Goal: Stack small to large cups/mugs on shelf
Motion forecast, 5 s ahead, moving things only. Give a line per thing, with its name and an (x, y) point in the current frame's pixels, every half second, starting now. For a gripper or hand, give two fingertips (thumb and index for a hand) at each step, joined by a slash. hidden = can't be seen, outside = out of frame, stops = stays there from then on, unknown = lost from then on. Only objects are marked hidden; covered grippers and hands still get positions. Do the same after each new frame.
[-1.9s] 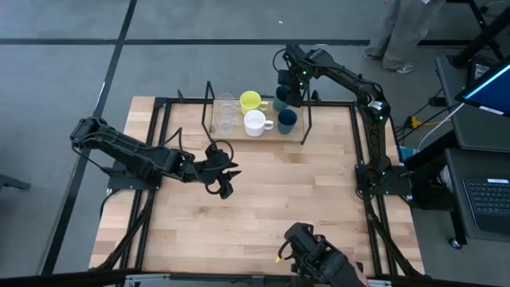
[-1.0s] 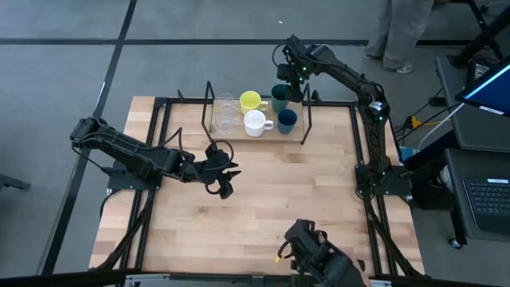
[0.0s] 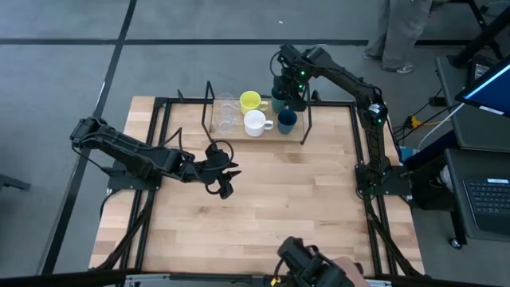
human hand: (323, 272)/(319, 257) (321, 270)/(317, 254) (322, 272)/(318, 257) (322, 273)/(318, 260) (323, 275)/(319, 262) (326, 277)/(322, 264) (329, 280)/(324, 265) (331, 281)/(326, 265) outside outside outside
robot's left gripper: (239, 165)/(241, 171) (239, 165)/(241, 171) (239, 165)/(241, 171) (239, 165)/(241, 171) (239, 165)/(241, 171) (239, 165)/(241, 171) (239, 165)/(241, 171) (239, 165)/(241, 171) (239, 165)/(241, 171) (239, 165)/(241, 170) (229, 160)/(230, 167)
robot's right gripper: (285, 105)/(283, 97) (285, 108)/(284, 99) (285, 105)/(283, 97) (285, 103)/(285, 103) (288, 106)/(288, 105) (288, 108)/(288, 106) (289, 108)/(288, 103) (292, 101)/(292, 94) (292, 100)/(292, 94) (302, 113)/(300, 107) (310, 115)/(311, 107)

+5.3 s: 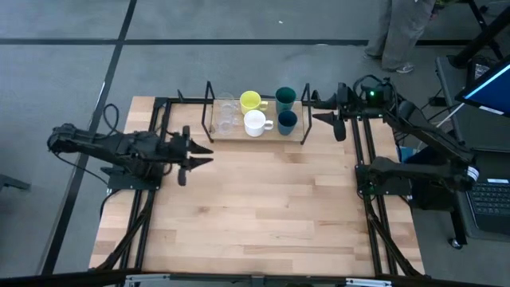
robot's left gripper: (215, 152)/(215, 159) (209, 151)/(209, 157) (209, 159)/(208, 164) (204, 160)/(203, 165) stops
robot's right gripper: (312, 115)/(314, 107) (307, 120)/(308, 113) (310, 117)/(312, 110) (314, 118)/(317, 111) (316, 117)/(319, 110) (316, 119)/(318, 113) (316, 119)/(318, 113) (327, 139)/(325, 130) (328, 167)/(324, 158) (333, 166)/(329, 157) (325, 173)/(322, 164)

